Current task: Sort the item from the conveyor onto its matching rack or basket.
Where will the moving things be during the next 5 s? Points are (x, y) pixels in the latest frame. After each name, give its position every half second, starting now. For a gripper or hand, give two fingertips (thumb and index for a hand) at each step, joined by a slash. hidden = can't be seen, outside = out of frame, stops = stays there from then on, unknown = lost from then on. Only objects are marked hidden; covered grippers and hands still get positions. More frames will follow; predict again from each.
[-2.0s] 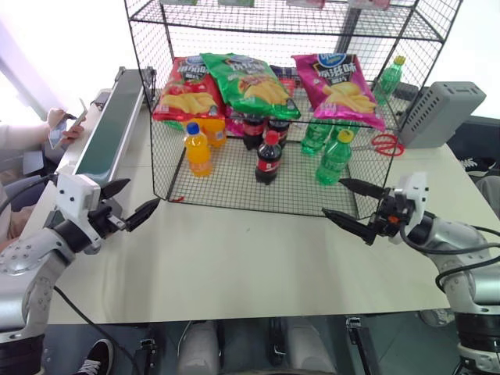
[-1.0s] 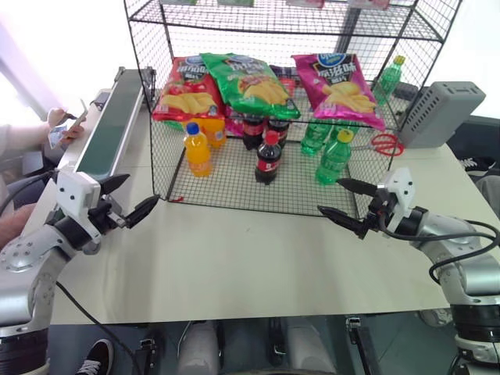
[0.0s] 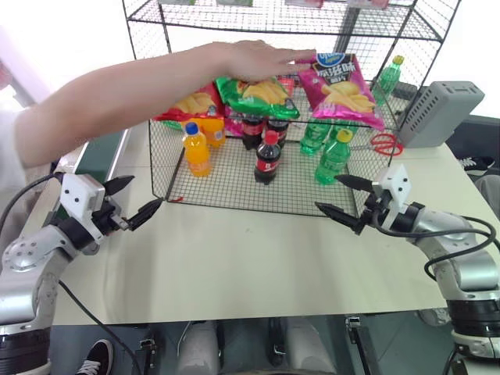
pink chip bag: (338, 89) (264, 81) (172, 70) (79, 60) (112, 74) (121, 88) (110, 106) (102, 123) (90, 150) (78, 177) (69, 203)
left gripper: (134, 177)/(163, 198) (136, 177)/(164, 200) (138, 179)/(165, 201) (140, 180)/(166, 203) (138, 184)/(165, 206) (118, 190)/(146, 214) (71, 203)/(99, 232) (30, 219)/(57, 252) (28, 218)/(56, 250) (26, 218)/(54, 249) (27, 217)/(56, 246)
right gripper: (334, 177)/(315, 203) (333, 178)/(314, 204) (332, 178)/(313, 204) (331, 178)/(312, 205) (327, 176)/(309, 204) (312, 179)/(297, 210) (286, 188)/(275, 222) (264, 197)/(258, 232) (262, 199)/(256, 234) (260, 201)/(254, 236) (259, 202)/(253, 237)
human hand: (291, 59)/(316, 52) (224, 54)/(249, 51) (132, 48)/(153, 36) (41, 42)/(58, 20) (108, 67)/(121, 63) (133, 73)/(146, 75) outside outside outside outside outside

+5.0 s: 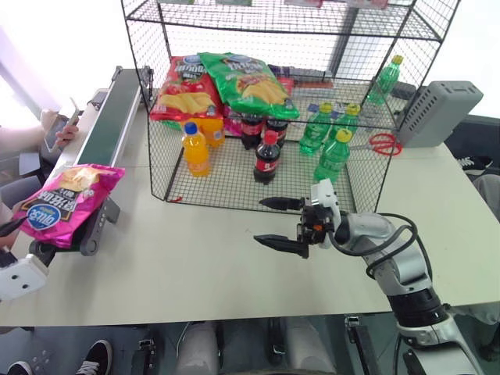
pink chip bag: (69, 203) (61, 213) (37, 162) (160, 217) (195, 209) (203, 206) (205, 207) (225, 214) (280, 186) (414, 64) (392, 70)
left gripper: (27, 217)/(56, 246) (53, 218)/(51, 225) (33, 190)/(37, 198) (153, 219)/(159, 223) (183, 210)/(189, 213) (191, 208)/(197, 211) (195, 208)/(200, 212) (205, 209)/(210, 214) (195, 196)/(196, 213) (207, 175)/(215, 197) (208, 170)/(219, 194)
right gripper: (259, 202)/(253, 237) (259, 199)/(253, 234) (260, 196)/(254, 233) (273, 227)/(281, 255) (270, 223)/(289, 249) (264, 220)/(270, 241) (266, 213)/(273, 231) (259, 225)/(261, 234) (305, 211)/(303, 216) (408, 108)/(403, 114) (398, 98)/(392, 105)

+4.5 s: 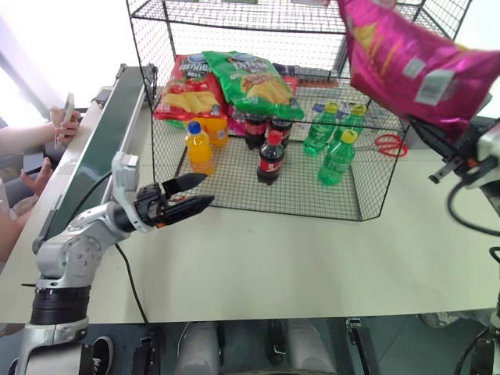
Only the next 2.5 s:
pink chip bag: (414, 64) (392, 70) (369, 76) (351, 82) (349, 86) (348, 89)
left gripper: (207, 175)/(215, 197) (208, 170)/(219, 194) (209, 164)/(223, 192) (206, 162)/(223, 192) (195, 166)/(214, 194) (184, 170)/(204, 196)
right gripper: (408, 108)/(403, 114) (398, 98)/(392, 105) (389, 87)/(381, 97) (385, 80)/(359, 113) (362, 114)/(342, 146) (338, 147)/(325, 180)

